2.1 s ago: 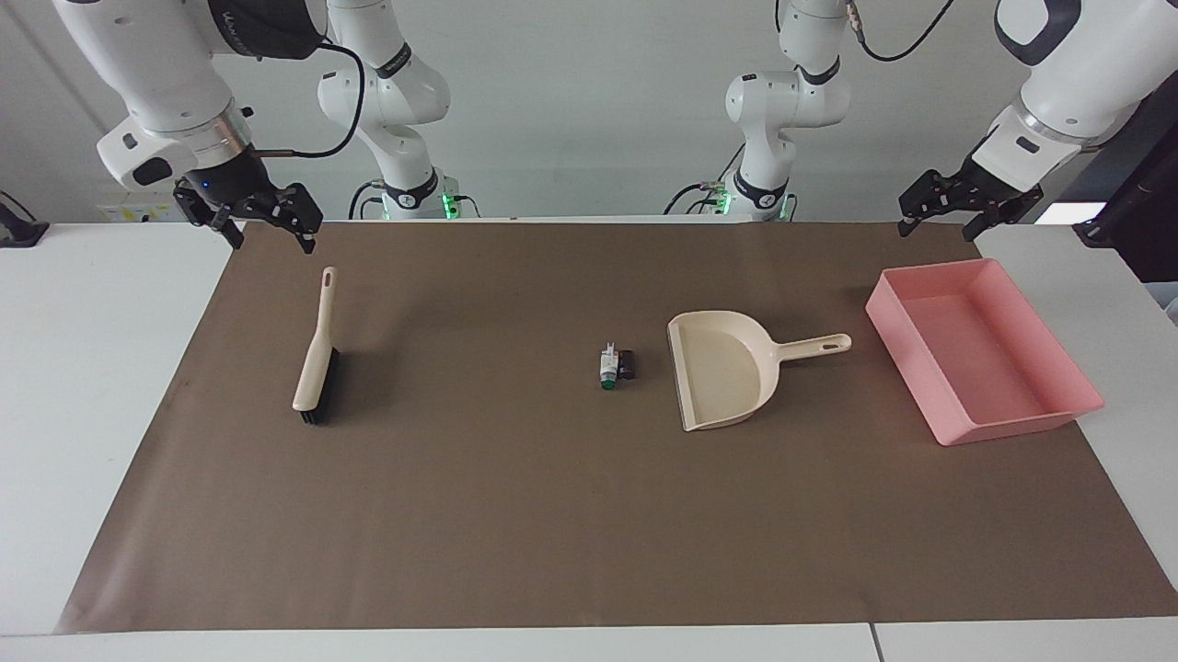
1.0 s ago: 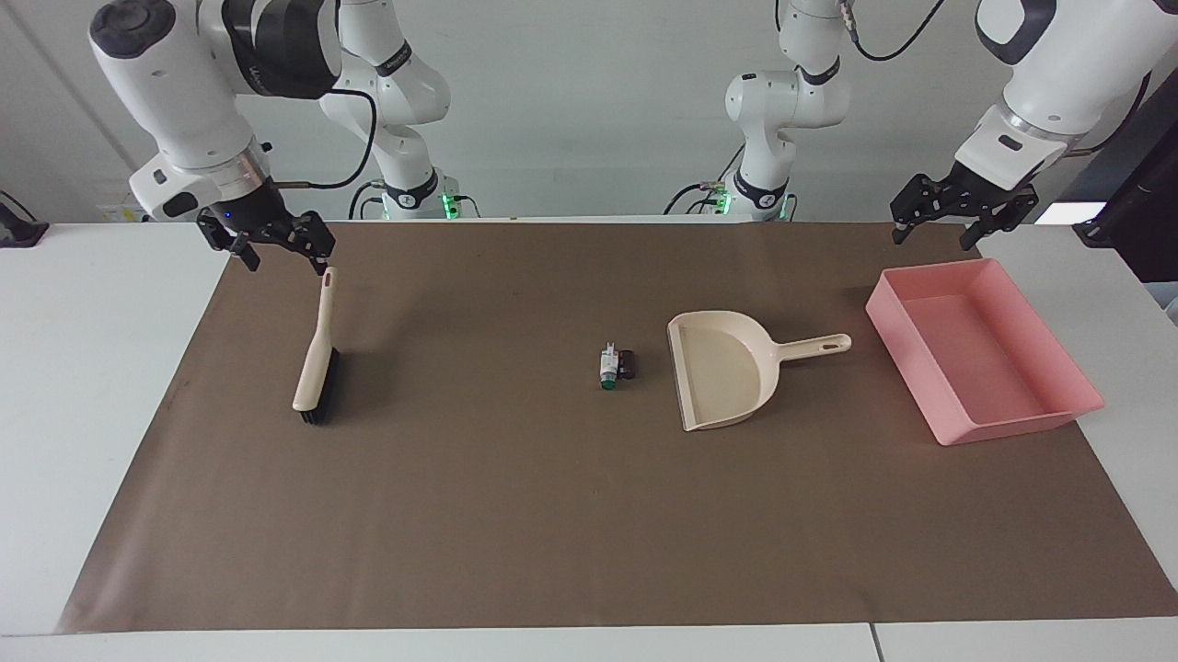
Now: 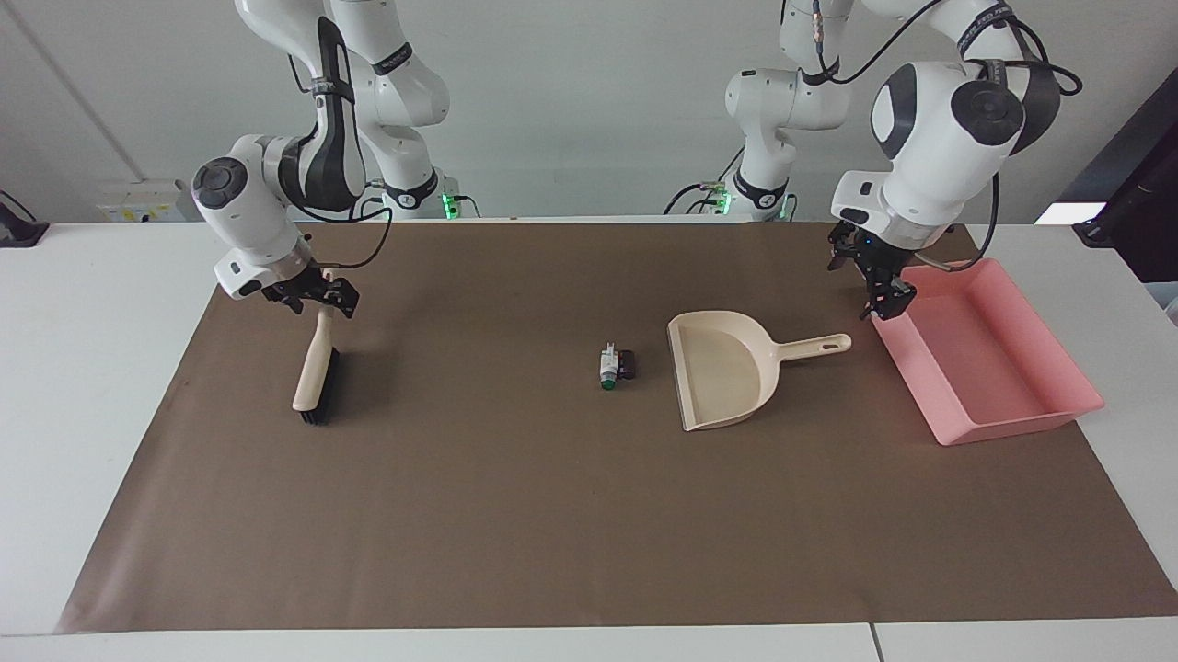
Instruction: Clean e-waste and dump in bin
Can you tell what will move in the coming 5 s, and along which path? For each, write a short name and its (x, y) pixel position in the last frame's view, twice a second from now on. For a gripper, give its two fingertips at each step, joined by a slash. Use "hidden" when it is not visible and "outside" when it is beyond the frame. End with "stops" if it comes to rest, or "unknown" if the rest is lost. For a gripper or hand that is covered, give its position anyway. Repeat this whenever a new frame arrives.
beige hand brush: (318, 359) (318, 359) (318, 357) (343, 350) (443, 336) (520, 324) (568, 327) (619, 327) (667, 314) (620, 313) (465, 332)
small green and black electronic switch: (615, 366) (615, 366) (615, 366) (615, 366) (615, 366) (615, 366) (618, 366) (650, 363) (718, 353) (718, 355) (747, 347)
robot's left gripper: (835, 270)/(863, 316) (799, 300)/(821, 342) (781, 322)/(800, 360) (784, 333)/(805, 370) (790, 351)/(798, 366) (797, 346)/(806, 360) (773, 345)/(779, 359) (770, 347)/(775, 361) (770, 346)/(775, 361) (771, 350)/(776, 364) (796, 349)/(802, 364)
robot's right gripper: (302, 311)/(349, 315) (305, 311)/(346, 313) (322, 313)/(336, 314) (333, 300)/(346, 300) (443, 284)/(457, 283) (509, 274)/(522, 274) (551, 284)/(563, 283) (602, 285)/(615, 283) (653, 271)/(665, 267) (616, 258)/(630, 255) (462, 274)/(477, 275)

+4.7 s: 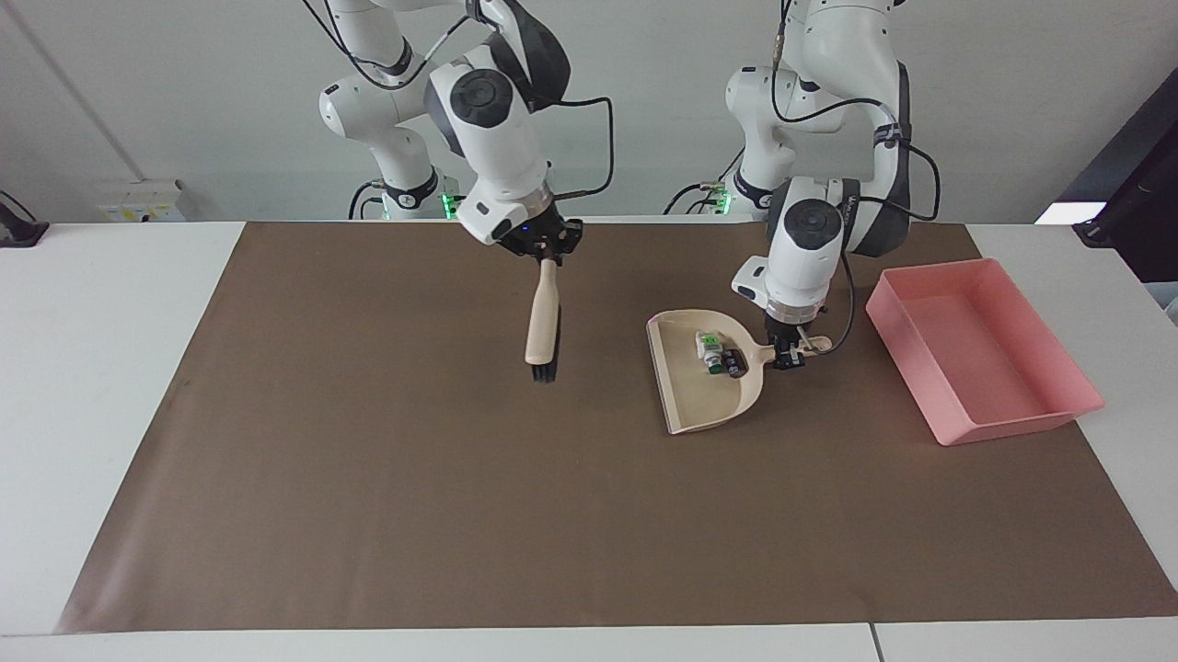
beige hand brush: (545, 318) (390, 344) (330, 354) (295, 360) (302, 358) stops
beige dustpan: (712, 368) (772, 349) (899, 331) (1003, 312) (1054, 300) (1063, 310) (1090, 297) (989, 307) (865, 320) (771, 335) (693, 347)
small green and black electronic switch: (720, 355) (776, 339) (899, 319) (1004, 298) (1055, 285) (1024, 306) (929, 323) hidden (924, 324) stops
robot's left gripper: (773, 351)/(779, 366) (831, 339)/(837, 354) (970, 311)/(982, 326) (1075, 282)/(1090, 296) (1137, 262)/(1150, 276) (1147, 261)/(1160, 276) outside (1130, 247)/(1142, 264) (941, 303)/(945, 320) (804, 318)/(808, 333) (752, 331)/(754, 346)
robot's right gripper: (539, 264)/(554, 263) (394, 289)/(409, 289) (299, 305)/(313, 305) (302, 313)/(316, 313) (300, 311)/(319, 310) (251, 316)/(306, 314) (258, 275)/(318, 284) (226, 220)/(292, 233) (238, 236)/(303, 247) stops

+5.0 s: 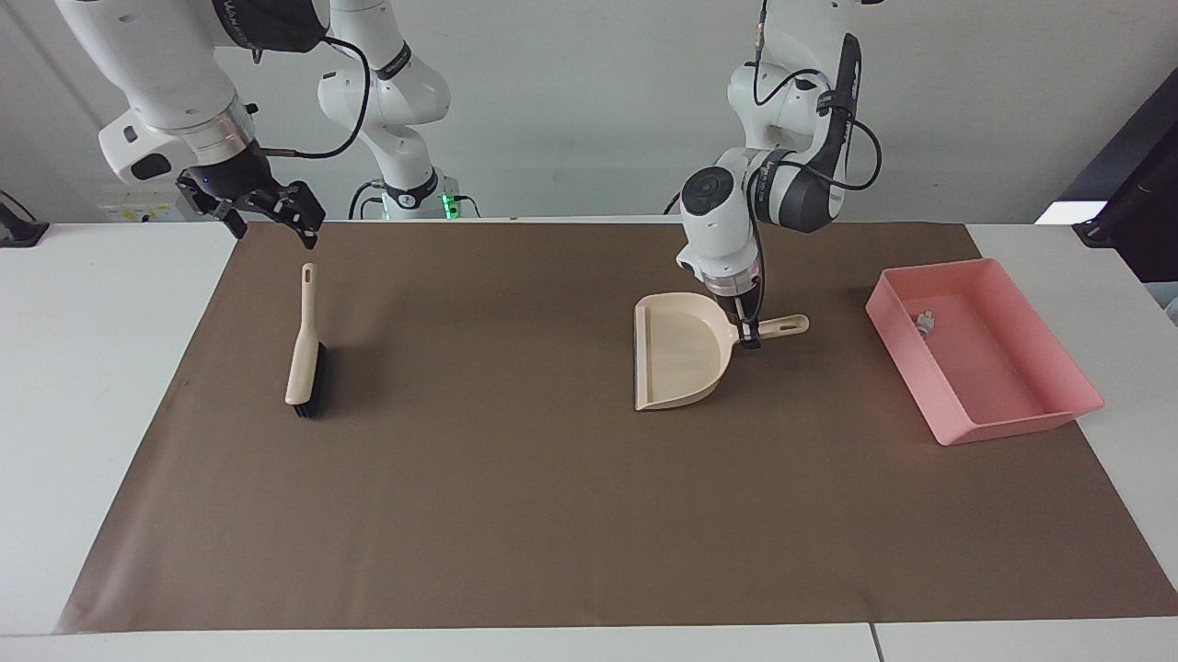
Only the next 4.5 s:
robot's left gripper: (751, 332)/(753, 346) (747, 325)/(753, 355) (785, 295)/(831, 317) (860, 283)/(914, 288) (934, 231)/(995, 231) (942, 231)/(1002, 229) (956, 230)/(1015, 227) (933, 233)/(993, 231) (929, 232)/(988, 232) (924, 231)/(982, 232)

